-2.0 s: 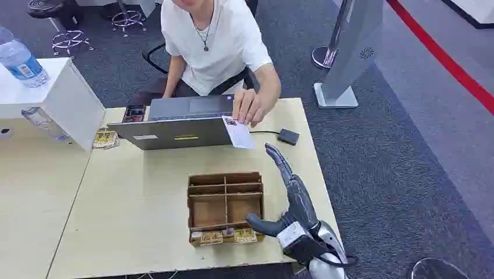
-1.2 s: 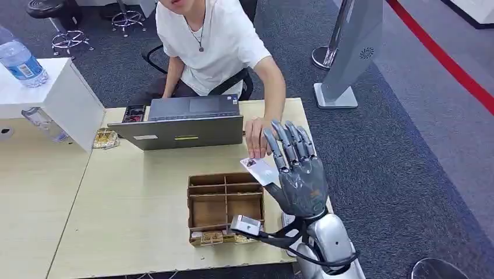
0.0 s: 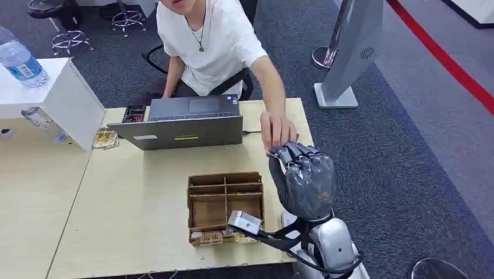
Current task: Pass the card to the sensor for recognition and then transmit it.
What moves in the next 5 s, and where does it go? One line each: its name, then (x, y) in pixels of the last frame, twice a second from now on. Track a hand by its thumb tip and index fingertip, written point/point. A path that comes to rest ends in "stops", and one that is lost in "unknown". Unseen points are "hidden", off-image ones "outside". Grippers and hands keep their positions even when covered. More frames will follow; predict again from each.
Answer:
white ID card: (283, 156) (280, 168) (289, 184) (289, 196) (293, 202) (297, 207) (298, 211) (300, 216) (302, 217) stops
robot hand: (272, 158)/(273, 151) (281, 170)/(282, 162) (289, 185)/(293, 176) (291, 197)/(295, 187) (293, 201)/(298, 192) (298, 207)/(302, 197) (301, 211)/(306, 202) (305, 216)/(310, 206) stops
human hand on the right: (272, 145)/(268, 150) (200, 63)/(202, 58) (211, 82)/(208, 89) stops
human hand on the left: (169, 100)/(163, 103) (169, 100)/(163, 103) (172, 99)/(165, 102) (175, 98)/(166, 101) (173, 97)/(163, 100) (177, 97)/(168, 100) (174, 97)/(164, 100) (171, 97)/(161, 99) (171, 97)/(161, 99) (153, 100)/(142, 104) (134, 103)/(127, 115)

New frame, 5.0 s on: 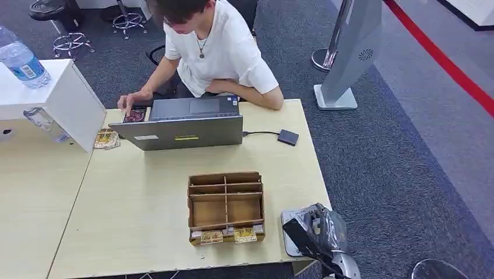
white ID card: (304, 217) (311, 207) (319, 197) (319, 187) (304, 167) (289, 157) (257, 134) (179, 52) (186, 79) hidden hidden
robot hand: (308, 215)/(312, 207) (312, 206)/(316, 198) (316, 198)/(320, 189) (317, 189)/(320, 181) (303, 170)/(306, 161) (289, 164)/(295, 143) (276, 170)/(288, 131) (264, 181)/(281, 133) (251, 194)/(267, 144) (240, 212)/(243, 164) (241, 211)/(241, 171)
human hand on the right: (211, 82)/(205, 89) (200, 70)/(197, 78) (190, 58)/(188, 67) (246, 70)/(271, 63) (273, 122)/(288, 132) (272, 145)/(280, 164) (248, 125)/(254, 138) (185, 61)/(181, 58) (189, 77)/(192, 87) (203, 79)/(205, 89) (202, 78)/(204, 90)
human hand on the left: (134, 103)/(127, 115) (154, 100)/(146, 108) (173, 96)/(165, 101) (178, 96)/(169, 99) (178, 96)/(169, 99) (178, 96)/(169, 99) (178, 96)/(169, 99) (178, 96)/(169, 99) (176, 96)/(167, 99) (171, 98)/(162, 100) (172, 98)/(163, 101)

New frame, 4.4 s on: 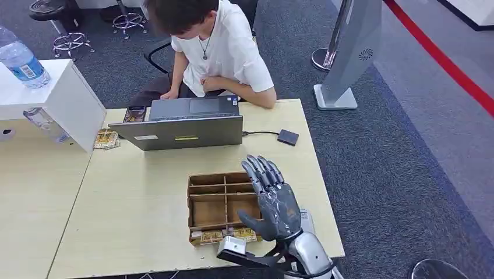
yellow printed card: hidden hidden hidden hidden hidden hidden hidden hidden (244, 187) (243, 177) (239, 164)
robot hand: (240, 213)/(244, 163) (241, 211)/(242, 170) (242, 210)/(240, 176) (242, 208)/(237, 182) (241, 208)/(237, 183) (240, 205)/(236, 182) (242, 200)/(239, 183) (243, 195)/(241, 183) (243, 191)/(242, 182) (244, 187)/(242, 178) (241, 175)/(239, 168)
human hand on the right: (203, 79)/(205, 89) (202, 78)/(204, 90) (201, 77)/(204, 90) (201, 75)/(203, 89) (203, 73)/(200, 84) (204, 74)/(201, 85) (203, 76)/(200, 85) (203, 77)/(200, 86) (202, 77)/(199, 86) (202, 77)/(199, 86) (193, 69)/(193, 80)
human hand on the left: (171, 98)/(161, 100) (171, 98)/(162, 100) (172, 98)/(164, 101) (173, 98)/(164, 101) (171, 98)/(162, 101) (171, 98)/(162, 101) (171, 98)/(162, 101) (154, 96)/(143, 99) (132, 93)/(119, 97) (121, 111)/(106, 110) (127, 98)/(114, 102)

